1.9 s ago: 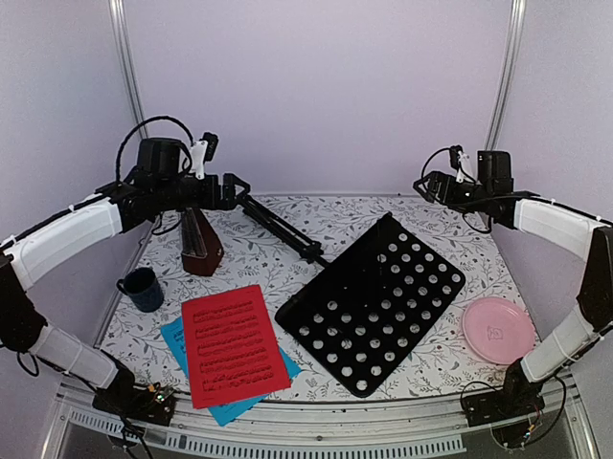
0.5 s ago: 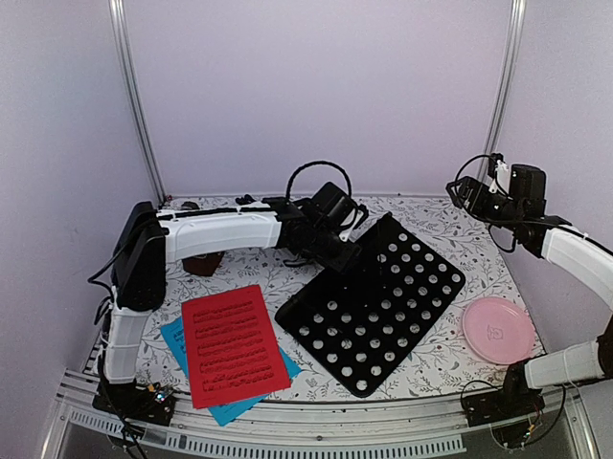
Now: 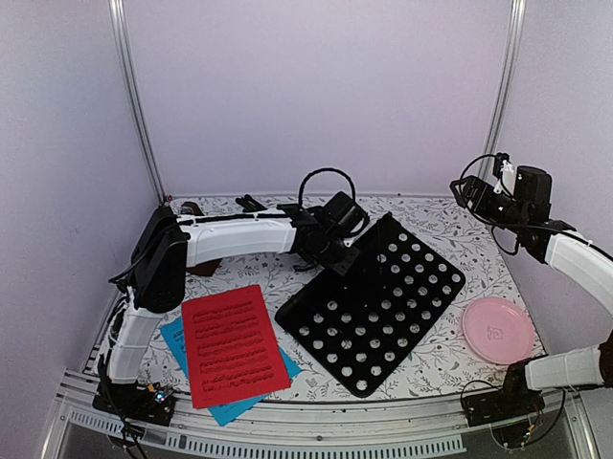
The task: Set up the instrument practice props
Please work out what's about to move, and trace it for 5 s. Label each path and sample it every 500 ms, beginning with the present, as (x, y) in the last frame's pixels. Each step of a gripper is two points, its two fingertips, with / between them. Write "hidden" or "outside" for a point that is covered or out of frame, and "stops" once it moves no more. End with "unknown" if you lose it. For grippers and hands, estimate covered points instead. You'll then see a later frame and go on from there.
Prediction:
black perforated music stand: (358, 296) (358, 296) (358, 296) (358, 293) (356, 276) (355, 214) (352, 155) (339, 140) (311, 133) (292, 129) (294, 129)
robot's left gripper: (339, 255)/(351, 264) (343, 252)/(346, 254) (343, 255)/(347, 257) (348, 254)/(348, 254) (343, 242)/(344, 242) (319, 178)/(319, 178) (324, 136)/(324, 136) (327, 129)/(327, 129) stops
robot's right gripper: (452, 184)/(477, 198) (455, 183)/(480, 199) (467, 182)/(492, 198) (465, 183)/(491, 199) (481, 180)/(510, 193) (494, 175)/(523, 187) (440, 192)/(467, 192) (389, 192)/(407, 166) (378, 191)/(390, 145) (360, 184)/(361, 143) (342, 191)/(341, 163)

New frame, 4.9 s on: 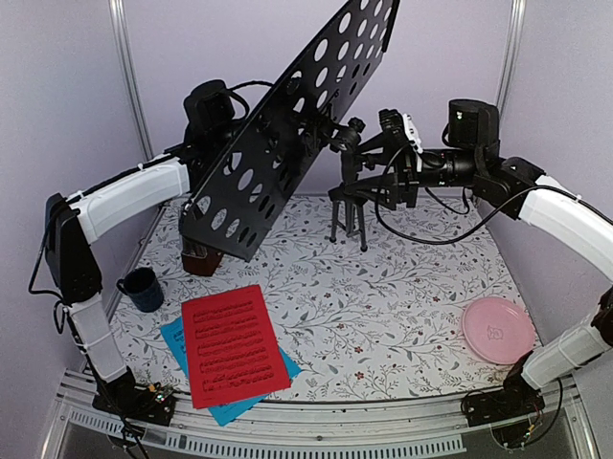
black perforated music stand: (295, 129) (289, 130) (291, 130) (313, 126) (357, 122) (376, 120) (373, 122) (365, 124) (360, 125) (360, 127) (360, 133)
robot's left gripper: (330, 129)/(330, 129) (334, 135)/(334, 135) (334, 137)/(332, 128) (263, 103)/(255, 78) (226, 139)/(238, 122) (246, 167)/(265, 170) (304, 202)/(314, 214) (333, 211)/(343, 225) (337, 189)/(346, 200) (334, 201)/(337, 205) (334, 209)/(337, 213)
robot's right gripper: (346, 188)/(346, 157) (335, 187)/(334, 170) (334, 186)/(334, 174) (345, 171)/(348, 161) (366, 128)/(374, 123) (373, 110)/(381, 107) (366, 113)/(374, 110) (357, 118)/(364, 115) (354, 111)/(360, 108) (356, 106)/(362, 103) (357, 106)/(364, 103)

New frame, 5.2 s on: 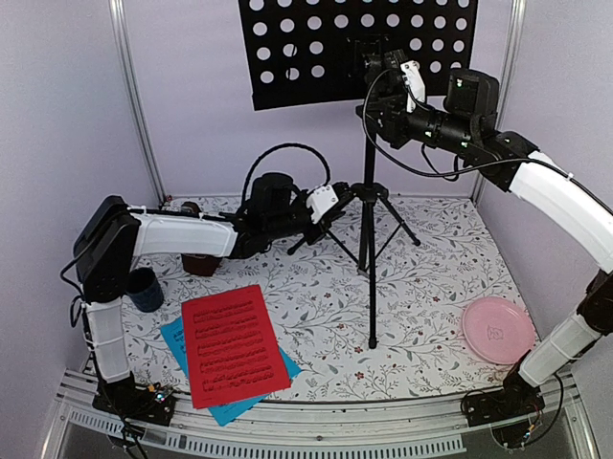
robot's left gripper: (338, 208)/(340, 212) (339, 211)/(341, 215) (334, 209)/(336, 213) (320, 219)/(329, 237) (313, 216)/(323, 237) (318, 223)/(324, 238) (312, 231)/(315, 240) (311, 249)/(316, 263) (322, 216)/(329, 234) (316, 242)/(317, 245) (304, 248)/(307, 251)
robot's right gripper: (359, 107)/(366, 104) (364, 114)/(371, 110) (357, 111)/(382, 97) (385, 109)/(415, 96) (372, 202)/(400, 197) (360, 248)/(385, 245) (369, 248)/(386, 247) (384, 236)/(398, 234) (384, 254)/(408, 252) (386, 263)/(404, 263) (382, 248)/(392, 247)

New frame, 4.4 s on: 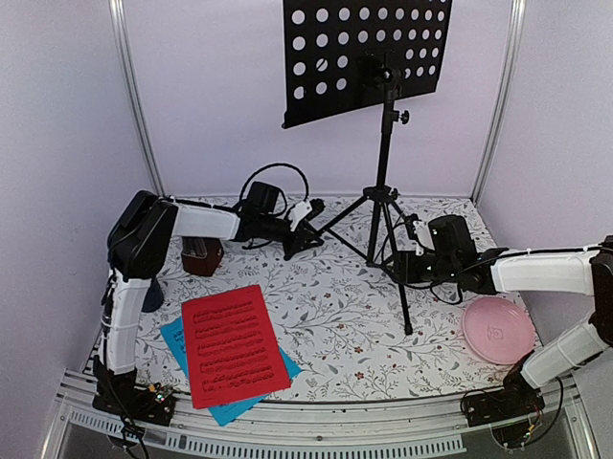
black perforated music stand: (373, 136) (368, 138) (362, 141) (359, 144) (362, 146) (366, 148) (368, 149) (368, 149) (368, 149) (370, 146) (358, 143)
robot's left gripper: (319, 237)/(321, 243) (305, 247)/(307, 250) (302, 253)/(305, 256) (317, 257)/(321, 260) (321, 264)/(339, 276) (314, 260)/(332, 283) (309, 205)/(319, 227) (334, 187)/(341, 209) (357, 182)/(364, 203) (366, 186)/(368, 190) (349, 190)/(351, 194)
robot's right gripper: (383, 265)/(402, 264) (383, 248)/(396, 247) (379, 247)/(388, 245) (390, 241)/(400, 238) (392, 238)/(410, 235) (405, 226)/(433, 223) (407, 242)/(428, 243) (412, 250)/(426, 252) (416, 253)/(427, 255) (417, 254)/(429, 256) (415, 242)/(426, 245)

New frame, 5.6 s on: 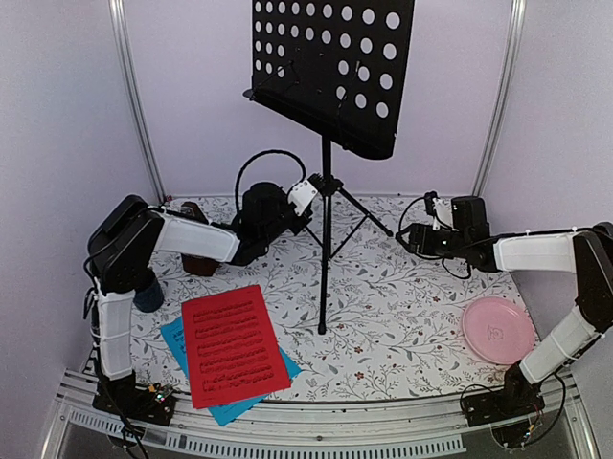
black perforated music stand: (331, 142) (323, 131) (330, 131) (336, 131) (338, 131) (347, 130) (351, 129) stops
robot's left gripper: (306, 193)/(309, 197) (299, 193)/(304, 195) (300, 198)/(304, 201) (294, 220)/(313, 233) (284, 221)/(297, 233) (300, 243)/(308, 252) (285, 217)/(299, 234) (298, 237)/(306, 248) (299, 250)/(305, 259) (290, 244)/(307, 261) (251, 242)/(279, 253)
robot's right gripper: (396, 236)/(415, 238) (365, 244)/(386, 243) (351, 258)/(376, 256) (344, 250)/(367, 246) (353, 250)/(371, 248) (366, 247)/(382, 245) (369, 252)/(391, 246) (371, 253)/(389, 248) (379, 251)/(397, 247) (384, 240)/(407, 233) (372, 230)/(394, 225)

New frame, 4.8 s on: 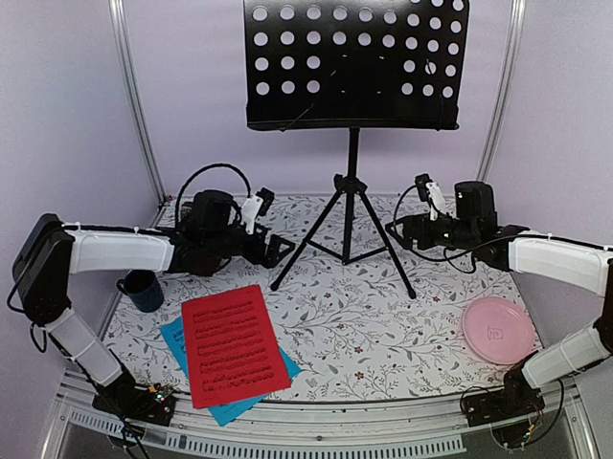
red sheet of music: (233, 346) (233, 346) (233, 346) (236, 345) (238, 343) (239, 340) (240, 339) (242, 339) (243, 337) (250, 318) (259, 253)
blue sheet of music: (228, 358) (228, 358) (228, 358) (231, 356) (235, 355) (238, 353) stops
robot's left gripper: (268, 232)/(294, 247) (223, 271)/(254, 274) (195, 310)/(224, 297) (192, 332)/(221, 315) (203, 324)/(230, 305) (206, 322)/(232, 303) (206, 322)/(232, 302) (206, 323)/(231, 303) (206, 318)/(231, 300) (198, 277)/(223, 269) (205, 248)/(220, 268)
robot's right gripper: (386, 228)/(409, 223) (335, 261)/(353, 257) (282, 307)/(299, 305) (272, 315)/(287, 313) (270, 315)/(284, 315) (266, 313)/(278, 316) (269, 314)/(280, 321) (264, 310)/(273, 316) (263, 315)/(266, 317) (265, 291)/(265, 291) (290, 248)/(290, 248)

